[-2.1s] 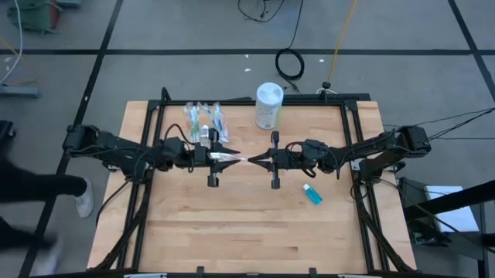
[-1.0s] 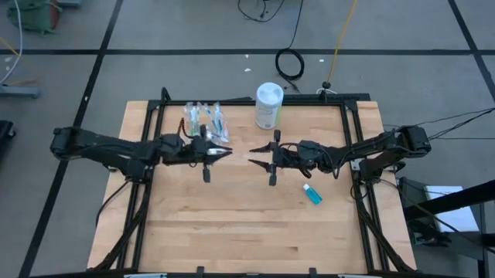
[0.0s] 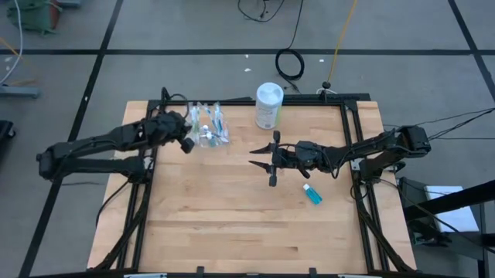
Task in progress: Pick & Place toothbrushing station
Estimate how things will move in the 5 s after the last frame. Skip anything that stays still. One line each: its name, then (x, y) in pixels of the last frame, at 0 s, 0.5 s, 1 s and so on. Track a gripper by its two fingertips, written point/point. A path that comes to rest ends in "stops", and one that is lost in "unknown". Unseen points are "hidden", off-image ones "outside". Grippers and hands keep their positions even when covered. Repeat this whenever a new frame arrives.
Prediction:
robot's left gripper: (191, 125)/(192, 126) (192, 127)/(192, 127) (186, 124)/(188, 126) (188, 130)/(191, 131) (188, 130)/(191, 132) (187, 129)/(191, 132) (180, 129)/(186, 134) (176, 134)/(183, 138) (190, 134)/(196, 138) (195, 135)/(200, 141) (198, 136)/(203, 142)
robot's right gripper: (249, 160)/(250, 152) (249, 160)/(250, 152) (249, 160)/(250, 152) (249, 160)/(250, 152) (249, 160)/(250, 152) (249, 160)/(250, 152) (249, 160)/(250, 152) (255, 169)/(256, 162) (290, 197)/(292, 191) (303, 188)/(306, 183) (304, 186)/(308, 182)

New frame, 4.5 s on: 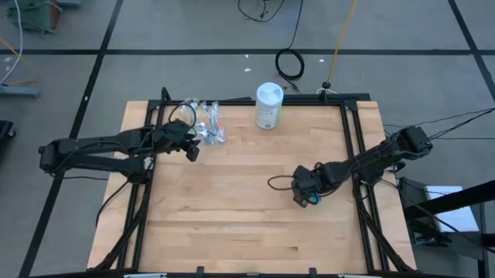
small blue mouthwash bottle: (312, 195) (313, 194) (314, 194) (307, 191) (267, 183) (250, 174) (243, 175) (244, 181) (244, 184) stops
robot's left gripper: (195, 135)/(200, 141) (198, 136)/(203, 142) (199, 136)/(205, 141) (199, 136)/(205, 141) (212, 142)/(215, 150) (231, 156)/(230, 165) (238, 163)/(236, 173) (238, 176)/(233, 186) (243, 172)/(238, 182) (243, 176)/(237, 186) (243, 177)/(237, 187)
robot's right gripper: (303, 188)/(306, 183) (304, 186)/(308, 182) (308, 188)/(313, 184) (302, 189)/(305, 186) (261, 178)/(261, 173) (244, 172)/(243, 168) (239, 176)/(237, 171) (240, 181)/(237, 175) (241, 186)/(238, 181) stops

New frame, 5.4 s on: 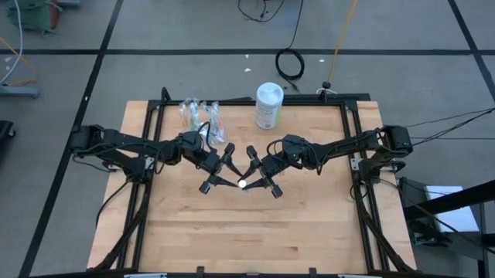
small blue mouthwash bottle: (244, 185) (244, 186) (245, 188) (244, 187) (242, 187) (243, 162) (244, 157) (243, 159) (243, 160) (242, 163) (225, 181)
robot's left gripper: (243, 178)/(237, 187) (244, 178)/(238, 188) (244, 180)/(235, 193) (245, 177)/(238, 189) (245, 175)/(238, 189) (245, 154)/(246, 168) (246, 150)/(249, 164) (249, 154)/(250, 167) (249, 155)/(250, 166) stops
robot's right gripper: (242, 188)/(239, 182) (242, 189)/(239, 183) (244, 191)/(241, 186) (244, 191)/(240, 186) (240, 190)/(238, 183) (240, 154)/(241, 149) (240, 153)/(242, 148) (240, 157)/(241, 151) (239, 159)/(240, 153) stops

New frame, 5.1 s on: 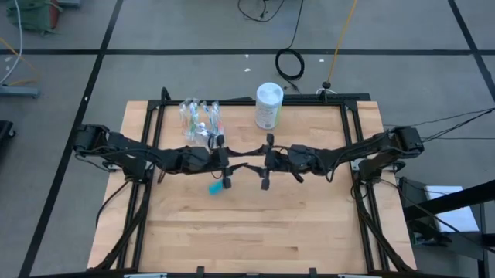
small blue mouthwash bottle: (219, 186) (213, 192) (213, 192) (213, 192) (212, 191) (211, 184) (203, 136) (198, 138) (195, 130) stops
robot's left gripper: (247, 155)/(248, 163) (231, 161)/(233, 169) (223, 173)/(226, 179) (222, 183)/(224, 189) (217, 184)/(220, 191) (220, 180)/(221, 184) (209, 132)/(212, 137) (199, 130)/(203, 134) (195, 123)/(198, 126) stops
robot's right gripper: (242, 163)/(243, 154) (253, 167)/(254, 159) (254, 168)/(255, 160) (259, 170)/(260, 162) stops

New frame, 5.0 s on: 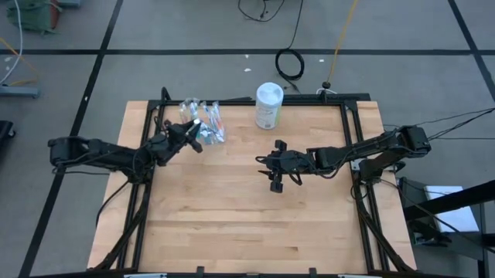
robot's left gripper: (197, 121)/(201, 124) (203, 119)/(207, 122) (202, 122)/(207, 126) (201, 122)/(208, 127) (202, 124)/(208, 130) (198, 130)/(204, 136) (210, 142)/(212, 151) (198, 147)/(198, 148) (179, 147)/(179, 148) (180, 149)/(181, 150) (190, 155)/(190, 156)
robot's right gripper: (258, 170)/(260, 162) (258, 170)/(259, 162) (258, 170)/(259, 162) (258, 170)/(259, 162) (258, 170)/(259, 162) (258, 170)/(259, 162) (259, 169)/(259, 162) (280, 163)/(280, 162) (301, 157)/(301, 157) (309, 162)/(309, 162) (309, 165)/(309, 164)

